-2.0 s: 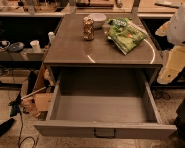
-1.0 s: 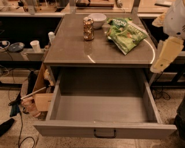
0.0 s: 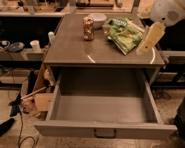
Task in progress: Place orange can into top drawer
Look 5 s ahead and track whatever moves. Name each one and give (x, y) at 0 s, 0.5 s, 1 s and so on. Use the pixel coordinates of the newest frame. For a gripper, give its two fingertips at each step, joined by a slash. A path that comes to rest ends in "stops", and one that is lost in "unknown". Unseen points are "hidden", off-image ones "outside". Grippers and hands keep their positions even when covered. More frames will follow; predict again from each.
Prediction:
robot gripper: (139, 53)/(138, 15) (136, 50)/(135, 15) (134, 48)/(132, 16) (131, 45)/(129, 14) (126, 39)/(127, 10) (122, 36)/(126, 5) (121, 35)/(127, 3) (117, 34)/(124, 3) (112, 32)/(119, 2) (108, 32)/(118, 3) (106, 32)/(118, 4)

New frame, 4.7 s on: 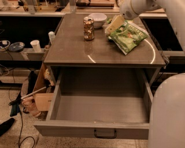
orange can: (88, 28) (88, 28) (88, 28) (88, 28) (88, 28) (88, 28) (88, 28) (88, 28) (88, 28) (88, 28) (84, 33)
robot gripper: (106, 32)/(118, 3) (106, 32)/(119, 5) (103, 33)/(116, 6) (99, 34)/(111, 7) (95, 34)/(106, 8) (92, 35)/(103, 10) (85, 35)/(96, 11) (79, 34)/(90, 10) (75, 34)/(86, 10) (75, 35)/(86, 10) (76, 36)/(87, 12)

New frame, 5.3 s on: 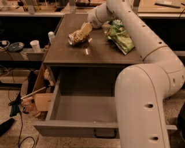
orange can: (79, 38) (79, 38) (79, 38) (79, 37) (78, 37) (78, 37) (78, 37) (78, 38) (76, 40) (75, 40) (75, 40)
robot gripper: (76, 38)/(88, 12) (76, 37)/(86, 15) (76, 36)/(83, 17) (76, 35)/(81, 20) (78, 32)/(79, 24) (79, 29)/(78, 27) (79, 29)/(78, 27) (78, 31)/(79, 25) (77, 35)/(83, 18) (76, 37)/(85, 12) (75, 37)/(85, 11)

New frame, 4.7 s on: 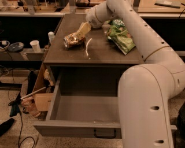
orange can: (75, 40) (75, 41) (75, 40) (75, 40) (75, 40) (75, 40) (75, 40) (74, 39) (72, 38) stops
robot gripper: (75, 37)/(85, 11) (75, 36)/(85, 11) (75, 38)/(84, 12) (75, 41)/(85, 17) (74, 45)/(84, 21) (73, 48)/(82, 25) (71, 47)/(79, 27) (71, 45)/(76, 30) (71, 42)/(73, 33) stops

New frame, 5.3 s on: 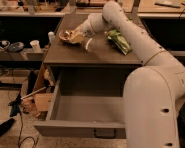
orange can: (71, 37) (74, 31) (79, 29) (82, 37) (82, 39) (84, 40) (91, 45) (95, 55) (100, 65) (101, 70) (102, 75)
robot gripper: (70, 41)/(72, 32) (74, 36)/(76, 26) (78, 34)/(81, 24) (80, 42)/(83, 31) (80, 43)/(83, 33) (81, 45)/(85, 34) (88, 50)/(93, 38) (92, 60)/(97, 49) (96, 70)/(102, 59) (97, 75)/(103, 64) (98, 80)/(105, 69)

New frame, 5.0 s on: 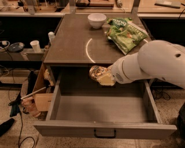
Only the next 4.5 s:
orange can: (102, 75) (101, 81) (99, 87) (98, 94) (97, 100) (97, 103) (98, 105) (98, 106) (100, 109) (102, 112)
robot gripper: (98, 80)/(105, 69) (97, 86)/(103, 75) (96, 92)/(102, 81) (95, 99)/(101, 88) (94, 105)/(100, 94) (93, 108)/(100, 96) (94, 109)/(102, 98) (92, 111)/(102, 97) (90, 115)/(106, 94) (89, 118)/(110, 90)

